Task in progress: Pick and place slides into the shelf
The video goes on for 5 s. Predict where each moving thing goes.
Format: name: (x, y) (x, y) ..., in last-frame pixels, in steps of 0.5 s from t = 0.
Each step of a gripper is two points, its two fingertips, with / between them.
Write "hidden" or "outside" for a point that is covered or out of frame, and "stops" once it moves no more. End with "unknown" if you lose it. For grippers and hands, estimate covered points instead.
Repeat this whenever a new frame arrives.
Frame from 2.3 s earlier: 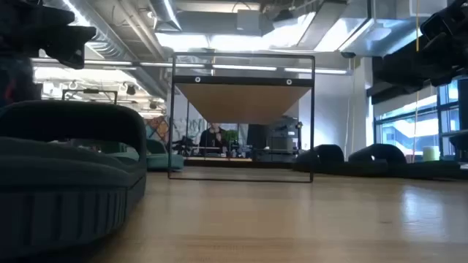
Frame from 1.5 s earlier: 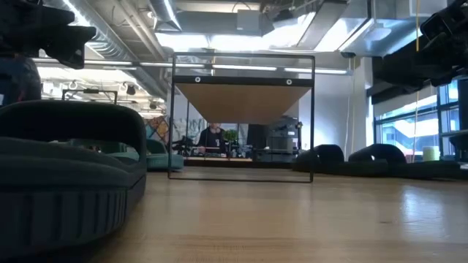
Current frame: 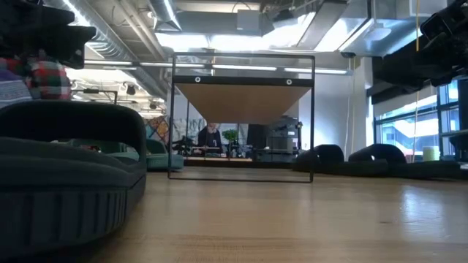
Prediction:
robot's left gripper: (94, 32)/(75, 20) (94, 32)/(75, 20) (97, 35)/(80, 24) (97, 33)/(81, 25) (97, 19)/(82, 14) (109, 32)/(102, 26) (110, 32)/(103, 28) (110, 34)/(103, 30) stops
robot's right gripper: (382, 68)/(373, 75) (382, 68)/(373, 75) (382, 67)/(373, 75) (380, 57)/(372, 67) (364, 42)/(365, 51) (363, 42)/(368, 43) (386, 87)/(379, 83) (381, 136)/(372, 127) (375, 150)/(367, 141) (379, 157)/(372, 149) (374, 151)/(373, 150)

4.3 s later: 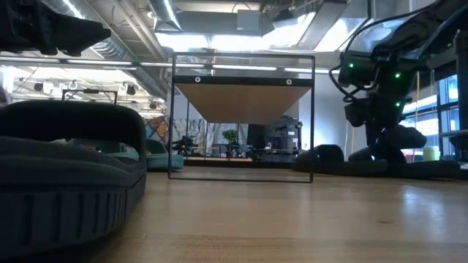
black slide sandal: (401, 164) (402, 159) (400, 151) (389, 126) (356, 84) (310, 49) (273, 51) (257, 60) (252, 61) (248, 62) (246, 73)
robot's left gripper: (110, 34)/(103, 30) (110, 36)/(103, 32) (110, 37)/(103, 33) (110, 37)/(103, 33) (110, 37)/(103, 33) (110, 36)/(103, 33) (110, 36)/(103, 33) (110, 36)/(103, 33) (110, 35)/(103, 35) (111, 38)/(106, 38) (112, 42)/(108, 43)
robot's right gripper: (378, 155)/(370, 147) (376, 154)/(374, 152) (381, 148)/(380, 147) (374, 122)/(374, 121) (352, 80)/(352, 80) (308, 43)/(309, 42) (264, 38)/(264, 37) (247, 55)/(247, 54) (244, 46)/(244, 45) (243, 43)/(243, 42) (231, 69)/(231, 68)

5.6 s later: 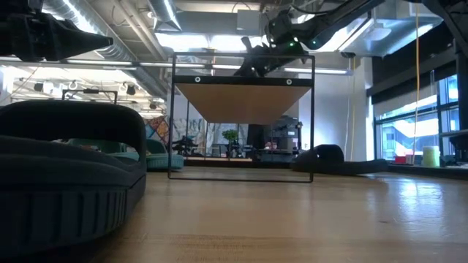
black slide sandal: (244, 91) (243, 95) (242, 99) (241, 102) (240, 102) stops
robot's right gripper: (231, 82)/(230, 81) (232, 94)/(232, 93) (232, 96)/(231, 94) (233, 97)/(231, 94) (233, 98)/(231, 92) (234, 99)/(231, 91) (235, 100)/(232, 92) (242, 92)/(238, 87) (265, 83)/(262, 81) (283, 78)/(280, 79) (302, 66)/(300, 67)

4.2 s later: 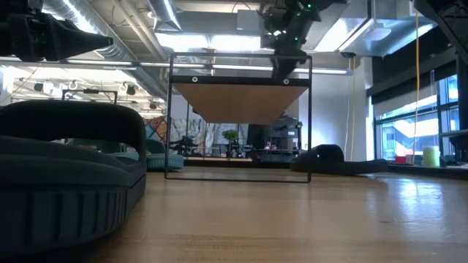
black slide sandal: (336, 162) (336, 162) (336, 162) (336, 162) (336, 162) (336, 162) (337, 162) (337, 160) (335, 130) (333, 93) (323, 53)
robot's right gripper: (275, 87)/(272, 87) (288, 61)/(287, 63) (308, 73)/(306, 73) (329, 120)/(324, 118) (324, 134)/(316, 124) (325, 135)/(320, 126) (322, 154)/(316, 141) (321, 154)/(319, 150) (327, 146)/(327, 145) (348, 100)/(348, 99) (318, 42)/(319, 42)

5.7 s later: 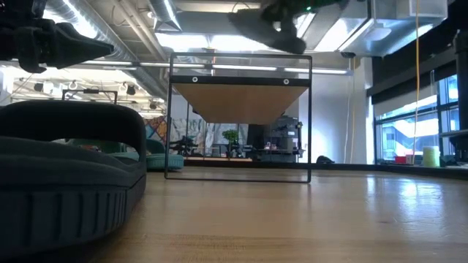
black slide sandal: (267, 31) (251, 66) (245, 73) (244, 85) (244, 93) (245, 96) stops
robot's right gripper: (258, 17)/(258, 16) (238, 53)/(237, 52) (233, 55)/(232, 54) (228, 75)/(228, 74) (227, 84)/(227, 83) (228, 86)/(227, 83) (227, 84)/(226, 82) (227, 85)/(226, 83) (230, 91)/(226, 83) stops

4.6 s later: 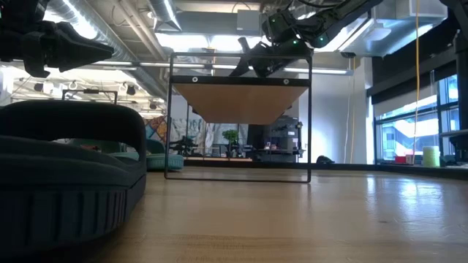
robot's right gripper: (231, 92)/(226, 82) (231, 92)/(226, 82) (235, 86)/(229, 77) (239, 84)/(232, 76) (242, 87)/(237, 81) (254, 69)/(249, 67) (236, 62)/(229, 62) (231, 91)/(226, 90) (224, 88)/(220, 86) (219, 84)/(215, 82) (245, 67)/(242, 66)

